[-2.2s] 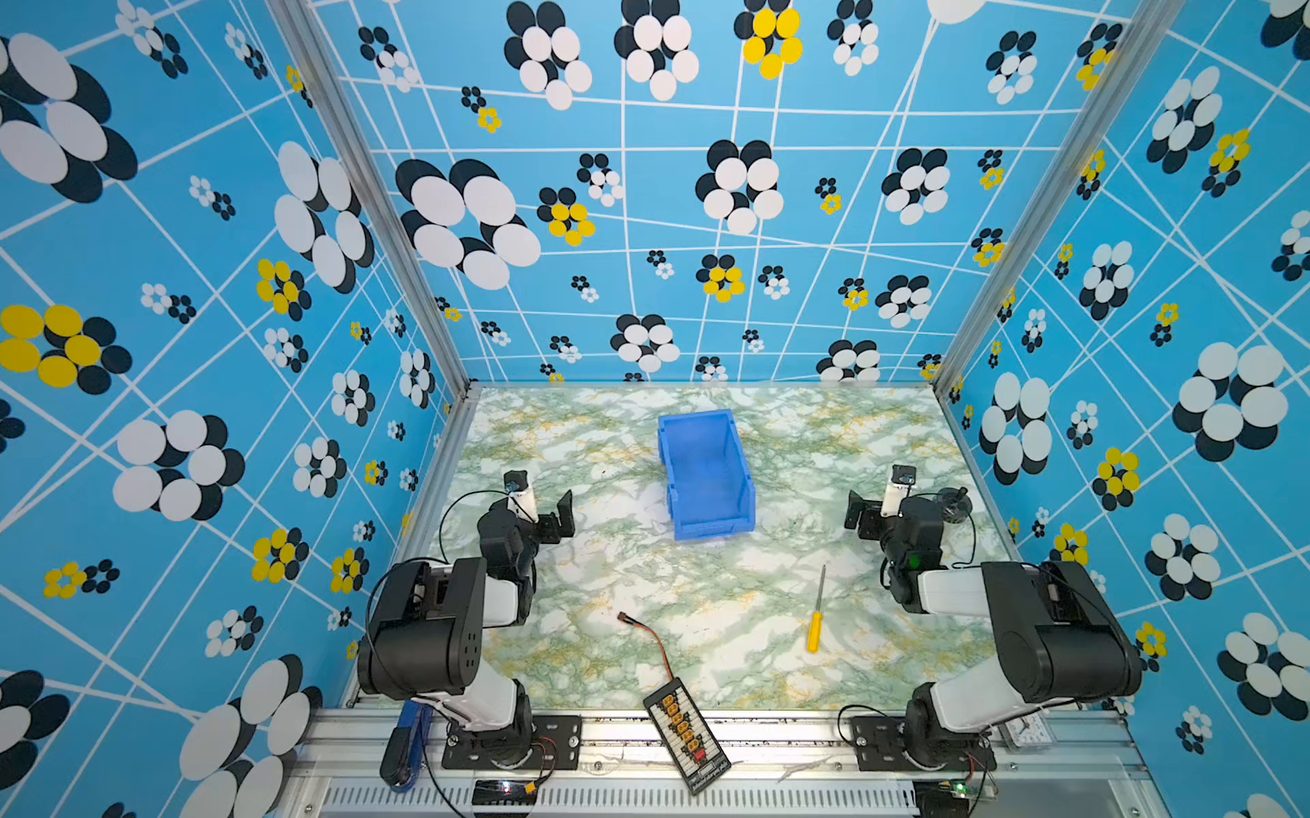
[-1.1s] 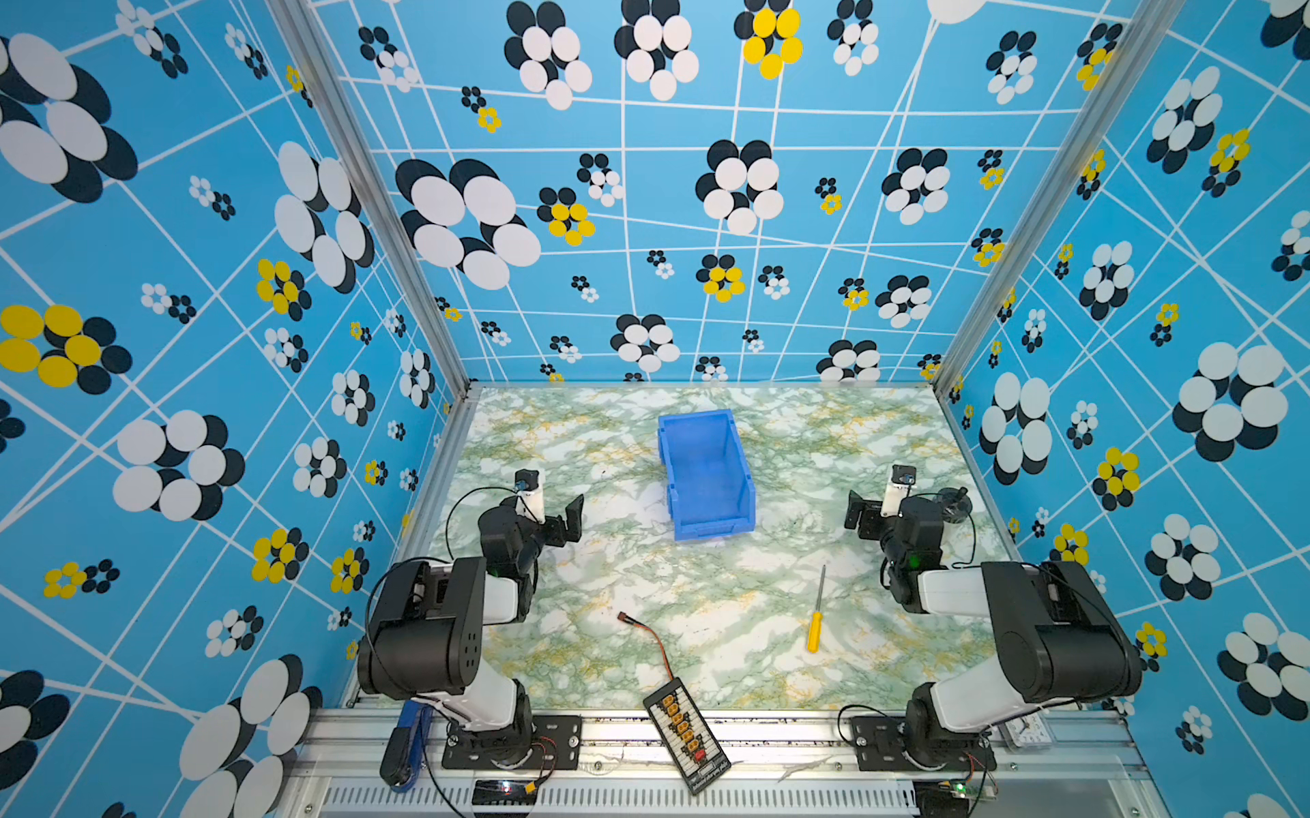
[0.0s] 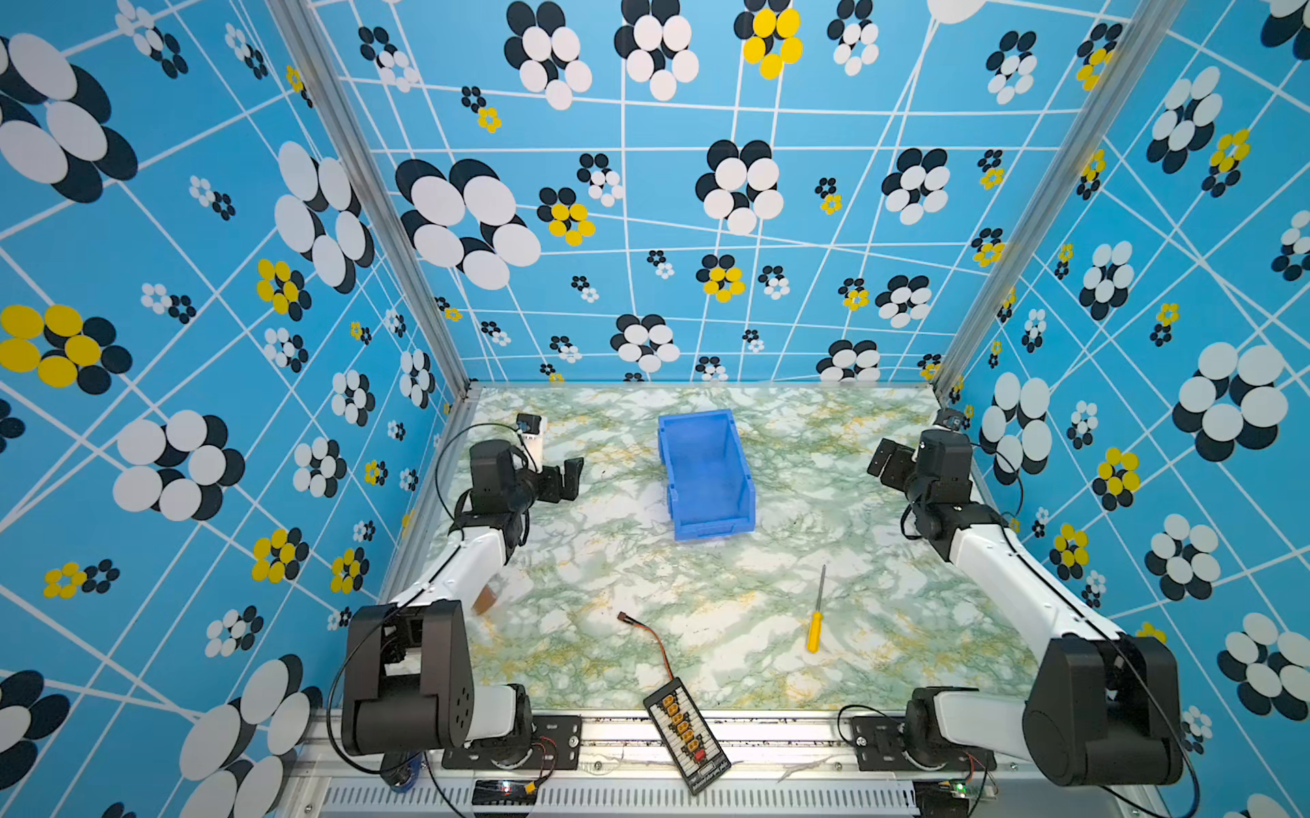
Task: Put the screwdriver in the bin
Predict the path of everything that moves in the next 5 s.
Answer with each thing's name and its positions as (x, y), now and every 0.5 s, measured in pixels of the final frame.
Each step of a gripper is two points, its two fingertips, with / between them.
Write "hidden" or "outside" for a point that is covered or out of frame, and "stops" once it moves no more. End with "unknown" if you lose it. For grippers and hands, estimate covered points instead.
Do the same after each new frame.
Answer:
yellow-handled screwdriver: (817, 611) (817, 611) (817, 611) (817, 611) (818, 613) (821, 615) hidden hidden (759, 493) (754, 489) (747, 472)
left gripper: (581, 460)/(575, 493) (577, 410)/(570, 442) (581, 416)/(577, 447) (588, 418)/(584, 451) (590, 419)/(585, 452) (592, 419)/(585, 452) (594, 420)/(586, 453) (597, 421)/(587, 455) (599, 427)/(589, 462) stops
right gripper: (882, 442)/(870, 470) (829, 530)/(824, 563) (822, 602)/(808, 622) (825, 626)/(801, 627) (826, 631)/(805, 631) (828, 631)/(812, 631) (826, 612)/(811, 613) (815, 570)/(800, 572) (778, 517)/(763, 519) (762, 499)/(747, 501) (756, 482)/(741, 484)

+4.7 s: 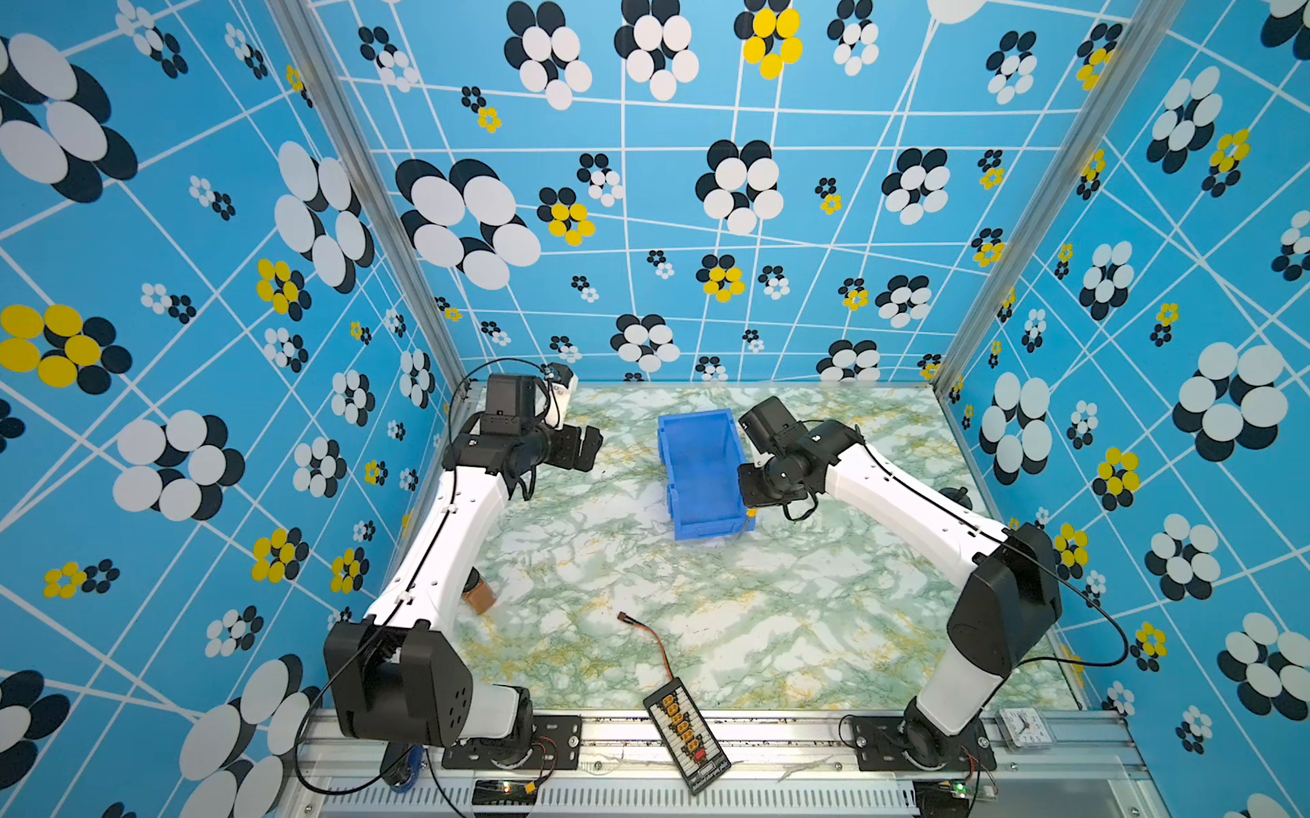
yellow-handled screwdriver: (751, 487) (745, 462) (731, 444) hidden hidden hidden hidden hidden hidden hidden (698, 487)
right gripper: (759, 497)/(745, 499) (753, 472)/(739, 474) (741, 450)/(727, 452) (726, 438)/(714, 440) (724, 458)/(710, 460) (727, 485)/(713, 487) (726, 497)/(714, 499) (718, 497)/(706, 499) (710, 499)/(696, 501) (713, 497)/(692, 499) (729, 428)/(725, 457)

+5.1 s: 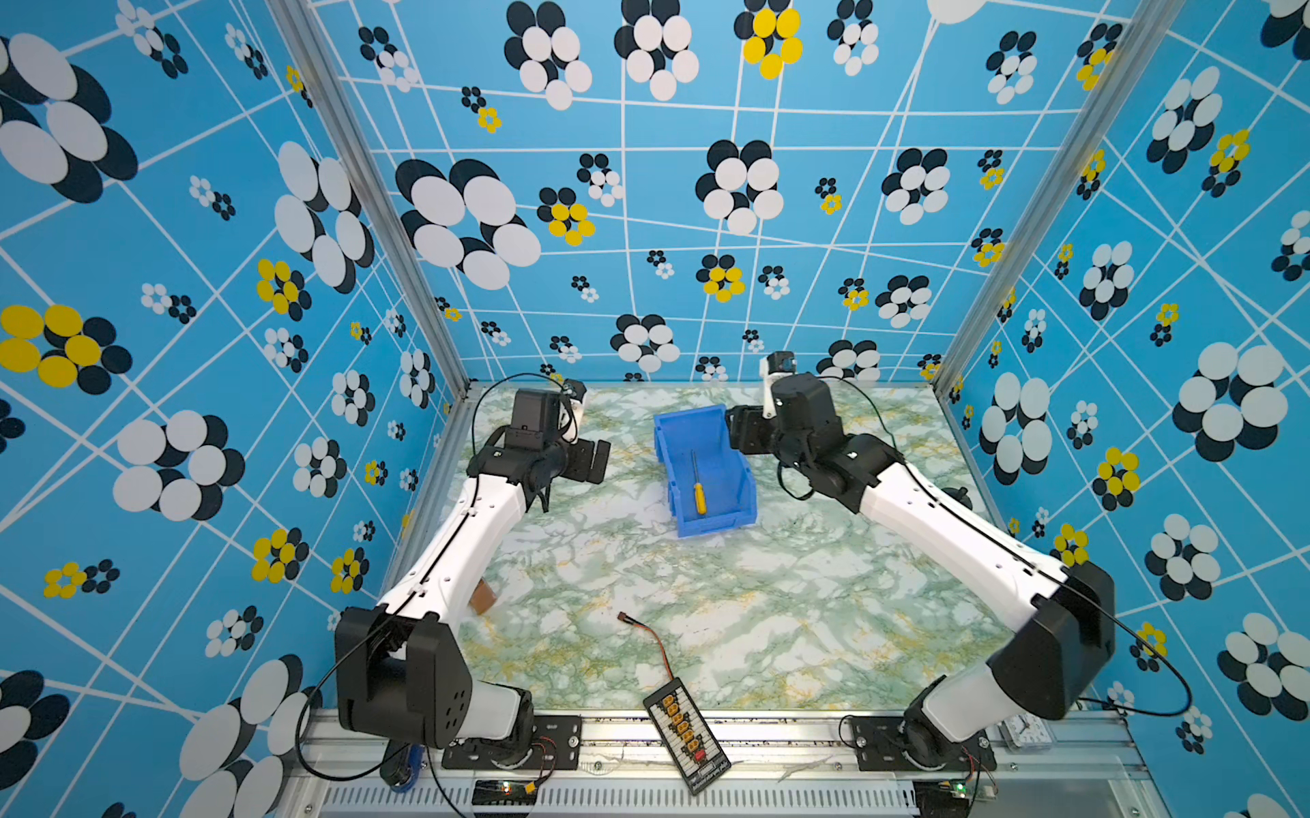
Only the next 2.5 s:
left gripper: (608, 446)/(602, 481) (577, 479)/(579, 509) (574, 492)/(578, 525) stops
right gripper: (733, 411)/(733, 446) (817, 462)/(813, 493) (846, 471)/(842, 500) (861, 485)/(854, 516) stops

